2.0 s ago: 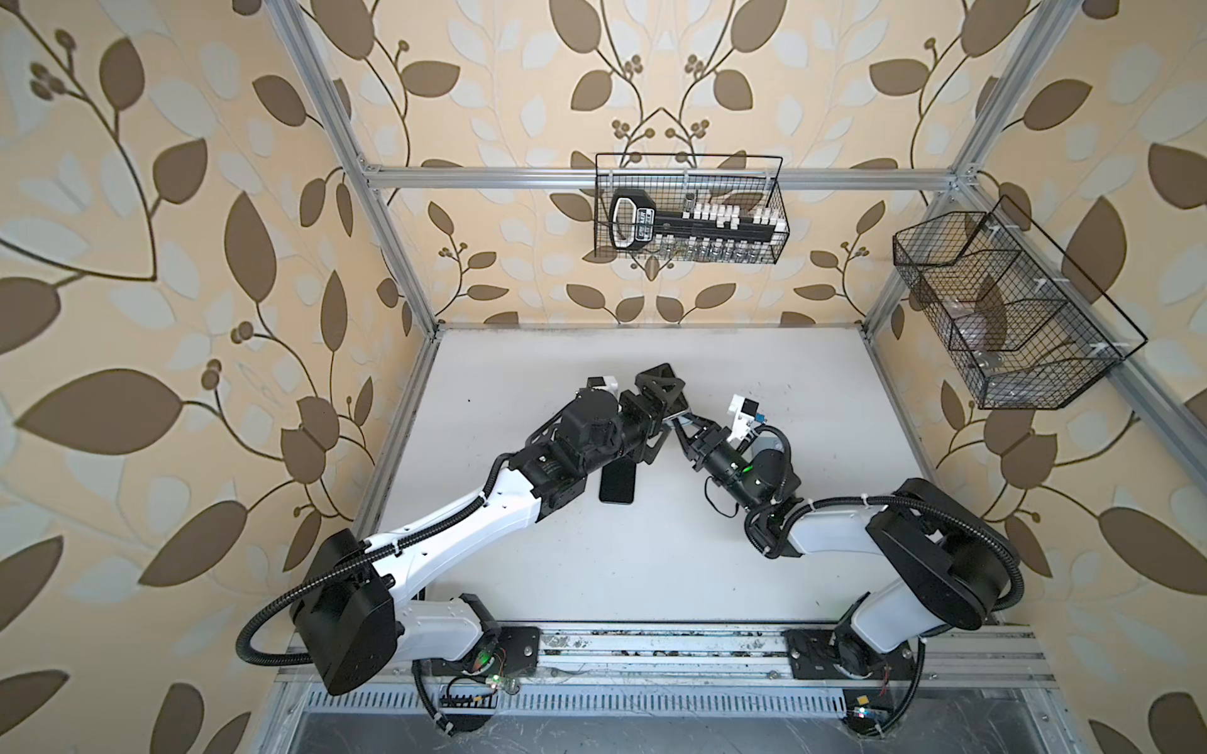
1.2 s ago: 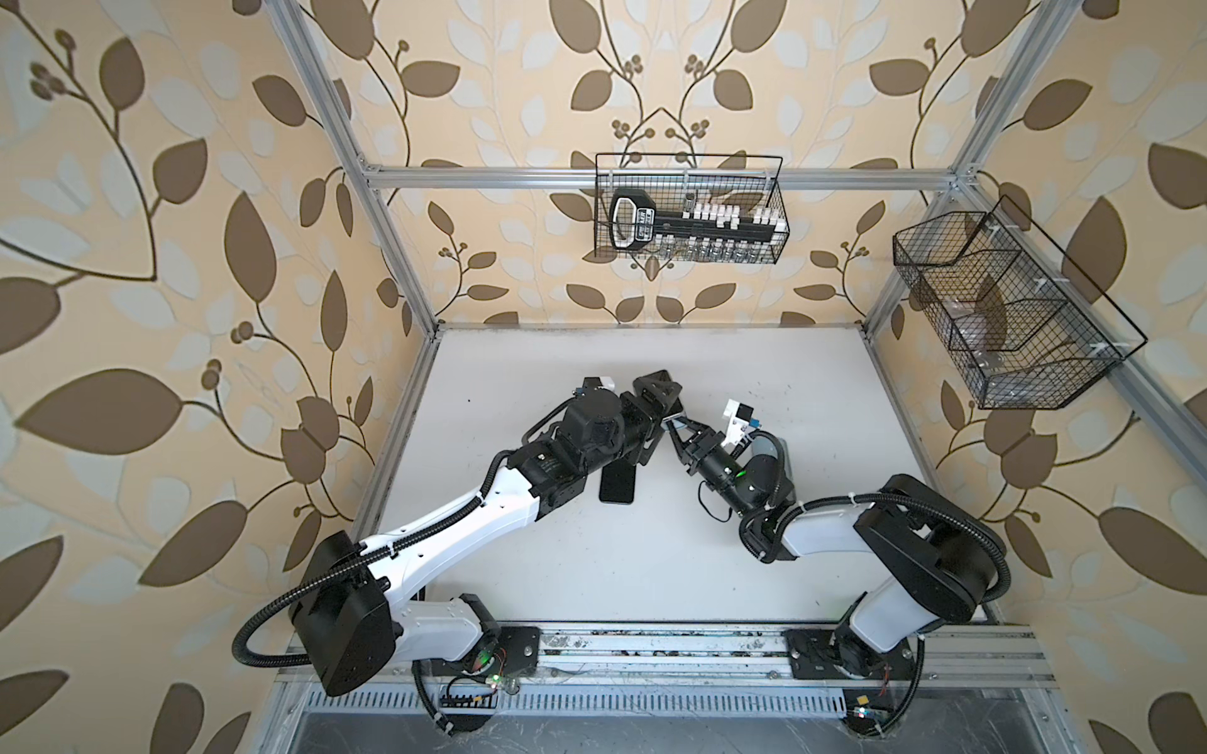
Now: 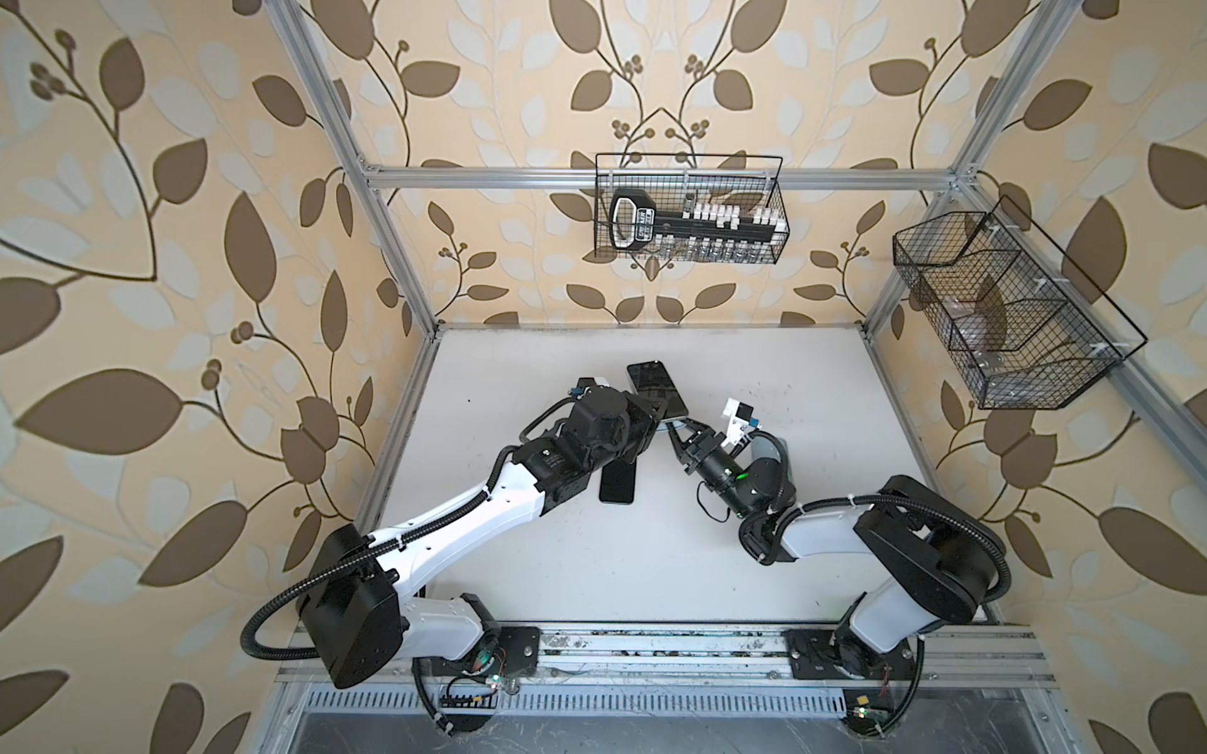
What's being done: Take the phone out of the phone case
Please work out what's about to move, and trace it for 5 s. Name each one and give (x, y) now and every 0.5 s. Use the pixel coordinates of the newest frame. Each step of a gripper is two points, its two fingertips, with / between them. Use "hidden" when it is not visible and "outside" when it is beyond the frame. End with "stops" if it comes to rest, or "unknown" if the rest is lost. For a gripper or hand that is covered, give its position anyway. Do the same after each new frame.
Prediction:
light blue phone case: (658, 392) (658, 392) (658, 392) (657, 389) (655, 387) (656, 389) (681, 389) (751, 396) (799, 437) (813, 469) (815, 476)
robot's left gripper: (658, 412)/(663, 401) (660, 407)/(662, 403) (663, 405)/(664, 402) (663, 404)/(664, 401) (661, 400)/(663, 397) (671, 401)/(672, 397) (670, 400)/(671, 397) (658, 396)/(659, 392) (627, 385)/(628, 381) (642, 399)/(644, 396) (644, 397)/(646, 394)
robot's right gripper: (665, 414)/(665, 415) (664, 415)/(664, 416) (664, 415)/(664, 417) (664, 413)/(664, 415) (661, 412)/(661, 413) (665, 416)/(665, 418) (672, 416)/(672, 418) (754, 416)/(754, 418) (825, 462)/(825, 464) (819, 486)/(820, 489) (823, 491)/(827, 501)

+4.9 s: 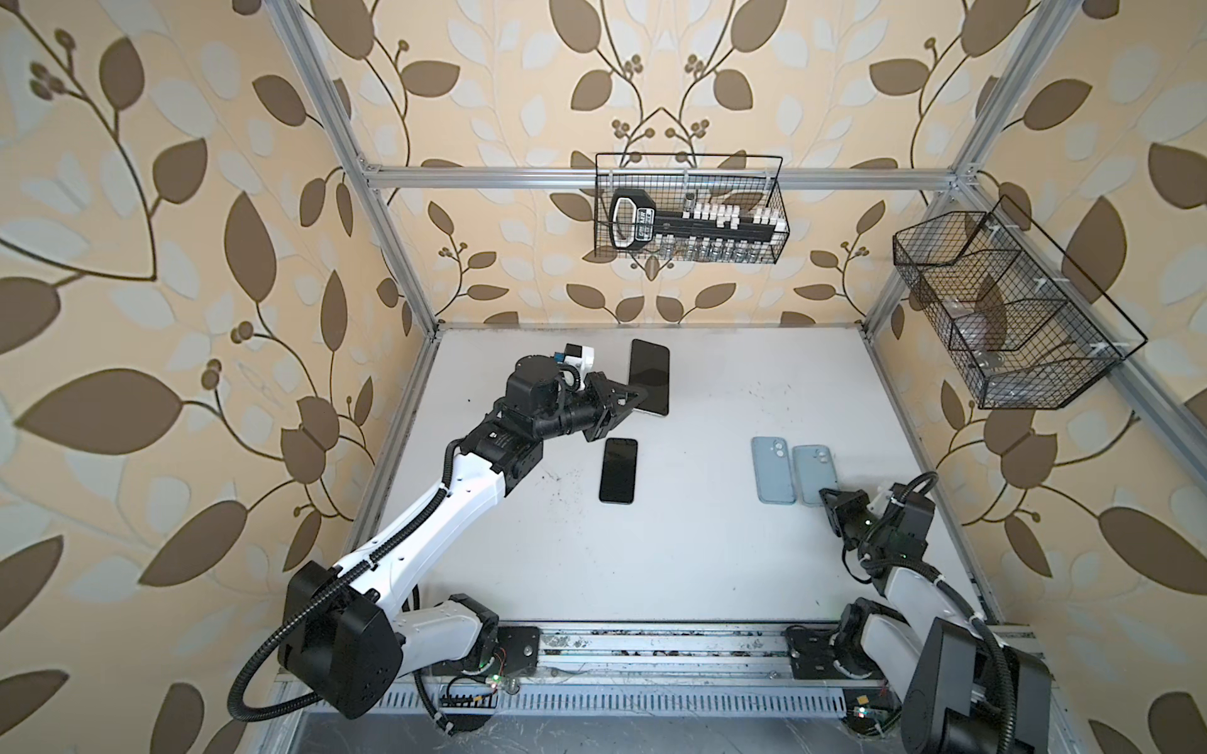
black smartphone: (649, 377) (649, 377) (651, 387) (655, 403) (665, 421) (677, 442) (684, 459) (685, 466) stops
robot's left gripper: (644, 397)/(646, 394) (644, 397)/(646, 394) (644, 397)/(646, 394) (645, 400)/(647, 397) (665, 447)/(667, 445) (674, 465)/(676, 463) (683, 476)/(685, 473) (682, 483)/(684, 481) (680, 488)/(685, 482) (676, 493)/(686, 481) (675, 496)/(687, 482)
robot's right gripper: (823, 491)/(825, 499) (825, 489)/(832, 508) (835, 492)/(844, 515) (848, 475)/(860, 500) (816, 441)/(840, 471) (805, 440)/(829, 467) stops

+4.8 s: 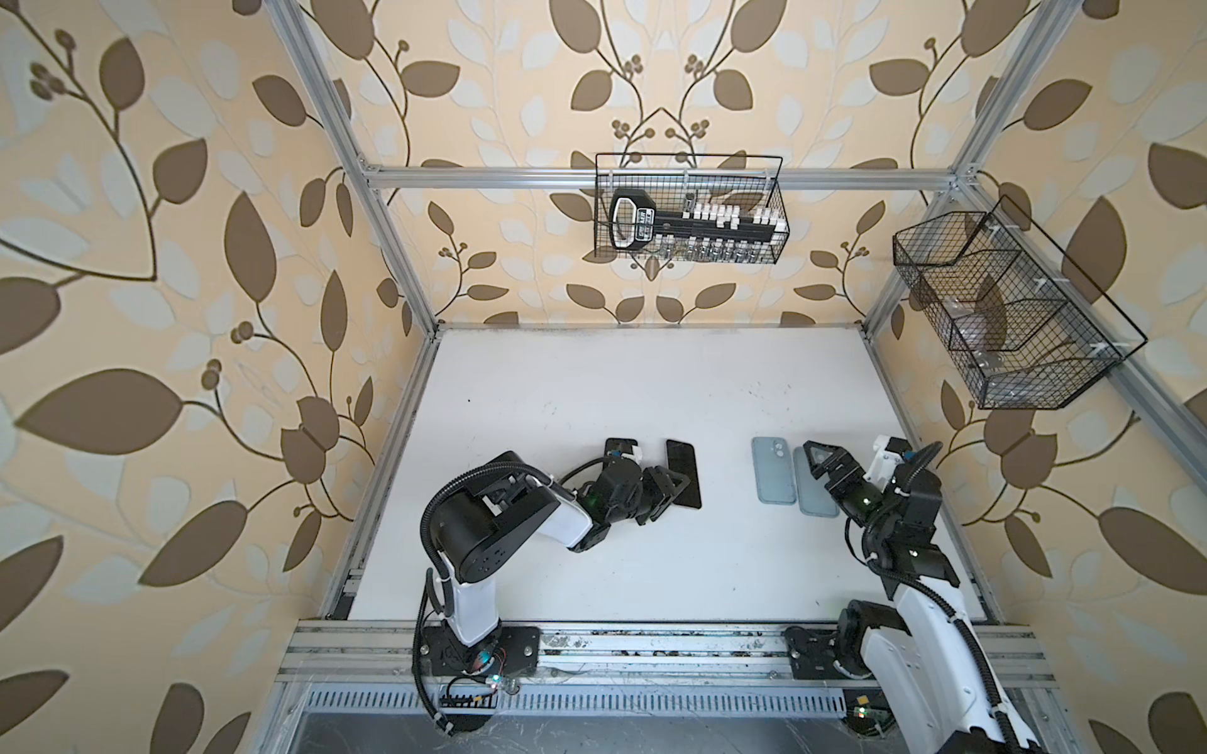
robot's left gripper: (676, 495)/(688, 481) (674, 499)/(687, 484) (672, 500)/(689, 479) (660, 507)/(694, 483) (630, 441)/(679, 434) (574, 414)/(626, 410) (490, 420)/(539, 414) (463, 444)/(509, 434) (474, 450)/(517, 441) stops
robot's right gripper: (807, 444)/(830, 471) (807, 444)/(830, 471) (807, 444)/(830, 471) (807, 445)/(830, 471) (814, 432)/(839, 458) (814, 417)/(843, 440) (801, 407)/(841, 422) (796, 418)/(841, 422) (779, 442)/(826, 442) stops

